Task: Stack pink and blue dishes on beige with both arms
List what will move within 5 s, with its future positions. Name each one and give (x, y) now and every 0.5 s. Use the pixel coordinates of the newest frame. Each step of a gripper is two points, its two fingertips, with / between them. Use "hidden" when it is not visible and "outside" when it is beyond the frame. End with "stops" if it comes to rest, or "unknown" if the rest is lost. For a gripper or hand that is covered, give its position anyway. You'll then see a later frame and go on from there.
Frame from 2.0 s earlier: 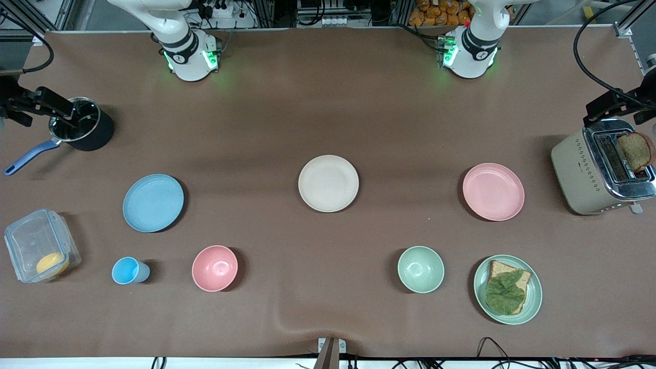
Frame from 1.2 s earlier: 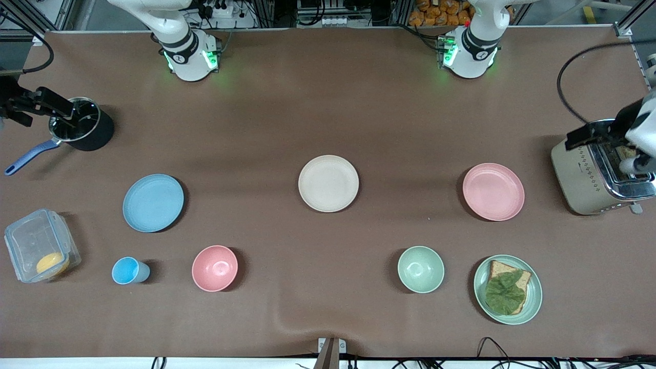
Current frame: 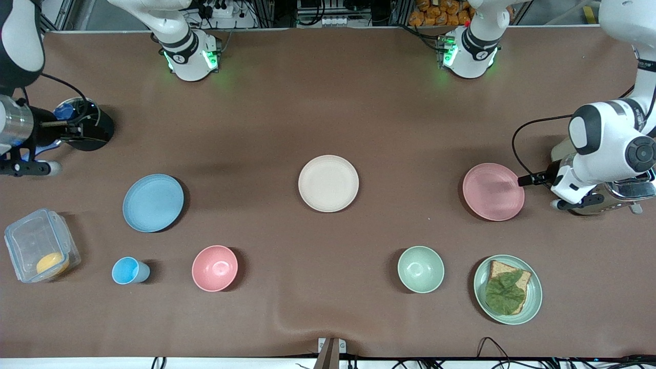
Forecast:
pink plate: (493, 192) (493, 192) (493, 192) (492, 192) (491, 193) (458, 185) (421, 176) (378, 175) (337, 174) (330, 178) (328, 179)
blue plate: (154, 203) (154, 203) (154, 203) (154, 203) (154, 203) (154, 203) (154, 203) (153, 202) (153, 202) (155, 201) (176, 198)
robot's left gripper: (521, 184)/(547, 179) (512, 188)/(535, 183) (510, 189)/(529, 186) (513, 189)/(521, 187) (517, 188)/(518, 188) (509, 185)/(510, 185) (455, 172)/(456, 171) (387, 160)/(388, 160) (364, 163)/(365, 163) (355, 167)/(356, 166) (353, 169)/(354, 168)
robot's right gripper: (71, 136)/(106, 137) (90, 172)/(120, 175) (102, 194)/(128, 196) (112, 199)/(136, 200) (116, 199)/(140, 201) (115, 198)/(139, 200) (118, 197)/(139, 198) (128, 198)/(131, 198) (127, 198)/(129, 198) (125, 197)/(127, 197) (145, 195)/(147, 195)

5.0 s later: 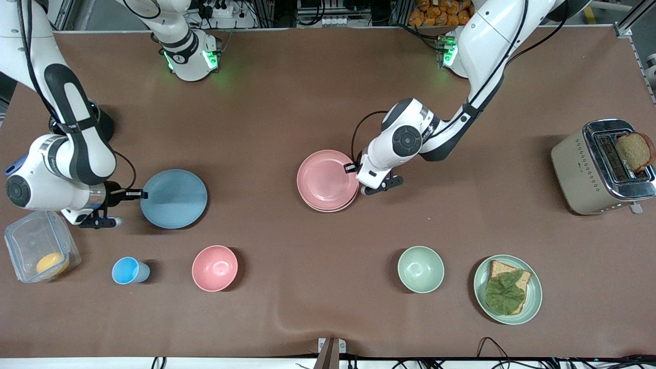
blue plate: (173, 199) (213, 186) (254, 174) (295, 166) (324, 172) (330, 175) stops
robot's left gripper: (353, 168)/(354, 168) (348, 175)/(359, 172) (407, 185)/(437, 175) (492, 146)/(532, 139) (535, 137)/(579, 134) (545, 136)/(590, 135) (543, 135)/(587, 135) (539, 133)/(583, 132) (551, 116)/(595, 112) (558, 111)/(602, 107) (557, 110)/(600, 106)
robot's right gripper: (144, 195)/(145, 195) (161, 187)/(163, 187) (212, 175)/(214, 174) (265, 170)/(267, 170) (296, 173)/(297, 173) (301, 173)/(303, 172) (292, 176)/(306, 174) (215, 191)/(242, 188) (134, 195)/(164, 192) (94, 179)/(128, 174) (64, 150)/(102, 146)

